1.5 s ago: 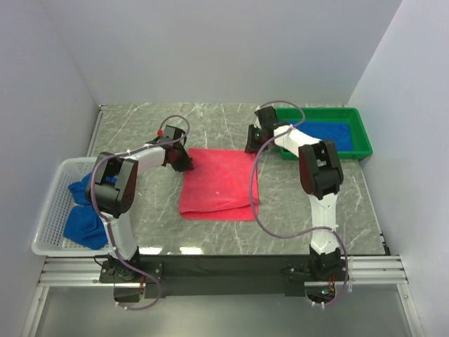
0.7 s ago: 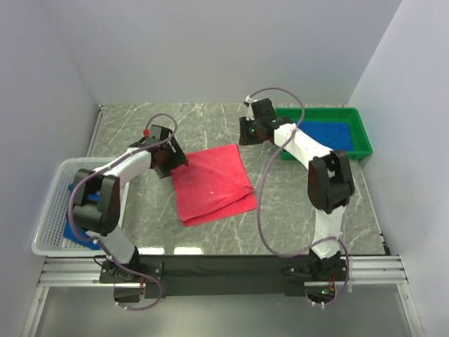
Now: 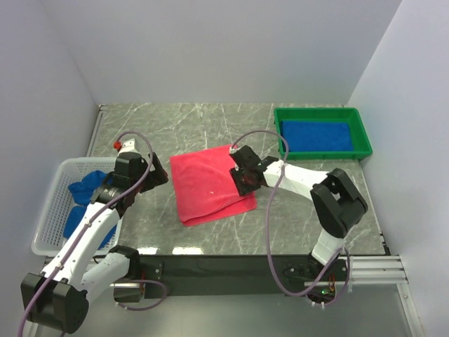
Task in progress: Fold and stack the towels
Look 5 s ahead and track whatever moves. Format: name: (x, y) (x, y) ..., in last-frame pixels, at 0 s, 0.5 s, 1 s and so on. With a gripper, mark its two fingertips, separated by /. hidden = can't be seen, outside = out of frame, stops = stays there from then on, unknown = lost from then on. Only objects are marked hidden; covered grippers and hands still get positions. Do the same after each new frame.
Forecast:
robot's left gripper: (144, 182)/(166, 174) (146, 183)/(167, 175) (169, 200)/(186, 192) (175, 219)/(186, 212) (179, 218)/(186, 215) (181, 215)/(187, 212) (182, 214)/(187, 211) (184, 212)/(184, 212) (179, 206)/(179, 206) (179, 225)/(179, 225) (179, 226)/(179, 226)
robot's right gripper: (240, 193)/(247, 190) (245, 207)/(252, 204) (247, 190)/(254, 189) (254, 192)/(264, 195) (250, 194)/(259, 197) (248, 196)/(255, 199) (249, 196)/(252, 197) (251, 196)/(251, 196) (252, 186)/(252, 186) (254, 209)/(254, 209) (255, 208)/(255, 208)

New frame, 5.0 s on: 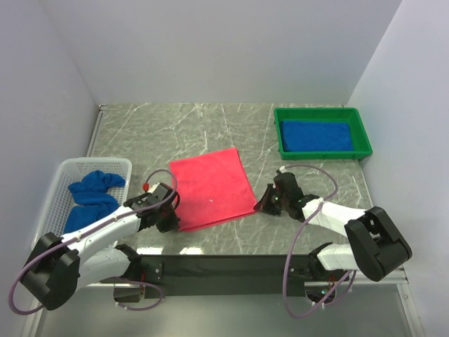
robot's left gripper: (178, 226)/(178, 226) (181, 225)/(181, 225) (185, 232)/(187, 231) (179, 236)/(187, 231) (195, 229)/(196, 229) (190, 239)/(192, 238) (182, 191)/(189, 186) (180, 176)/(182, 174) (177, 175)/(182, 172) (178, 167)/(191, 160) (179, 204)/(199, 196)
robot's right gripper: (255, 207)/(255, 207) (258, 201)/(258, 201) (258, 207)/(259, 207) (260, 197)/(269, 200) (255, 202)/(260, 204) (258, 206)/(263, 208) (245, 170)/(250, 171) (223, 151)/(228, 152) (231, 148)/(235, 151) (240, 152)/(246, 153) (255, 208)/(261, 207)

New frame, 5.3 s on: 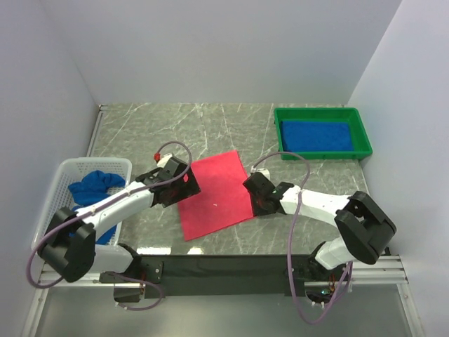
red towel: (215, 195) (215, 201) (215, 201) (215, 201) (215, 201) (215, 201) (216, 201) (216, 200) (216, 199) (214, 187) (216, 183)
robot's left gripper: (176, 200)/(198, 191) (159, 195)/(182, 185) (161, 161)/(184, 162) (164, 156)/(183, 161) (164, 159)/(183, 165) (165, 159)/(183, 165) (174, 163)/(183, 166) (177, 166)/(183, 168) (182, 167)/(182, 167) (178, 155)/(178, 155) (176, 150)/(176, 150)
robot's right gripper: (255, 212)/(261, 211) (254, 229)/(260, 227) (248, 159)/(255, 155) (243, 158)/(247, 154) (243, 163)/(247, 158) (244, 165)/(247, 161) (245, 163)/(245, 163) (245, 163)/(245, 163) (245, 163)/(245, 163) (246, 150)/(246, 150) (250, 145)/(250, 145)

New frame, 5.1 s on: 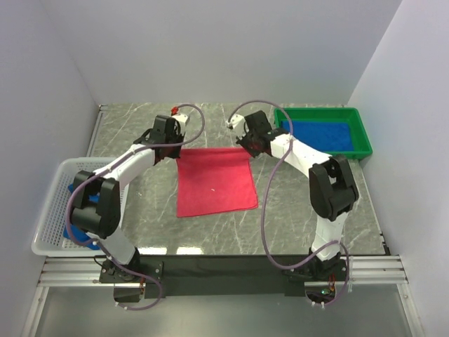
red towel: (216, 182) (217, 189) (217, 192) (217, 194) stops
robot's left gripper: (178, 151)/(178, 151) (178, 168)/(178, 168) (178, 181)/(178, 181) (177, 184)/(177, 184) (177, 195)/(177, 195) (177, 197)/(177, 197) (177, 204)/(177, 204) (168, 205)/(183, 202) (184, 194)/(189, 192) (187, 212)/(187, 212) (181, 205)/(186, 202)
robot's right gripper: (251, 150)/(251, 150) (256, 163)/(256, 163) (257, 182)/(257, 182) (258, 186)/(258, 186) (257, 195)/(257, 195) (258, 197)/(258, 197) (258, 198)/(258, 198) (254, 207)/(263, 198) (240, 193)/(247, 190) (251, 205)/(256, 206) (249, 191)/(254, 192)

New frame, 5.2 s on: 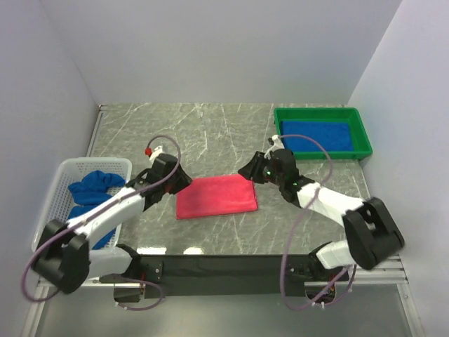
robot's left gripper: (186, 183)/(191, 180) (184, 183)/(188, 180) (186, 185)/(189, 183) (180, 208)/(181, 208) (172, 193)/(187, 186) (235, 182)/(253, 183) (247, 200)/(259, 203) (249, 203)/(249, 203) (246, 203)/(246, 203) (248, 199)/(248, 199) (249, 199)/(249, 199)
robot's right gripper: (239, 171)/(244, 172) (245, 172)/(250, 174) (246, 177)/(250, 179) (251, 203)/(254, 204) (260, 196)/(265, 198) (276, 182)/(296, 189) (280, 189)/(299, 197) (277, 192)/(295, 200) (264, 190)/(278, 200) (250, 186)/(258, 199) (243, 183)/(250, 195)

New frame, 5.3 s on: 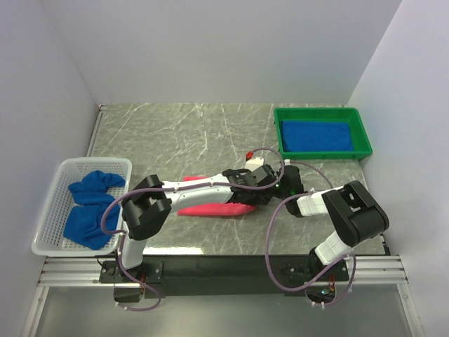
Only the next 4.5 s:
red towel: (217, 196) (224, 191) (230, 186) (253, 162) (281, 133) (292, 129) (302, 126) (307, 127) (309, 126) (309, 122)
robot's left gripper: (253, 200)/(253, 200) (252, 199)/(257, 200) (229, 189)/(251, 189) (166, 161)/(189, 155) (151, 168)/(174, 163) (149, 172)/(172, 166) (150, 174)/(172, 168) stops
robot's right gripper: (240, 183)/(247, 193) (244, 190)/(245, 191) (248, 178)/(248, 178) (262, 135)/(262, 135) (296, 116)/(296, 116) (313, 116)/(313, 116) (323, 113)/(323, 113) (327, 113)/(327, 113) (327, 112)/(327, 112) (322, 109)/(322, 109)

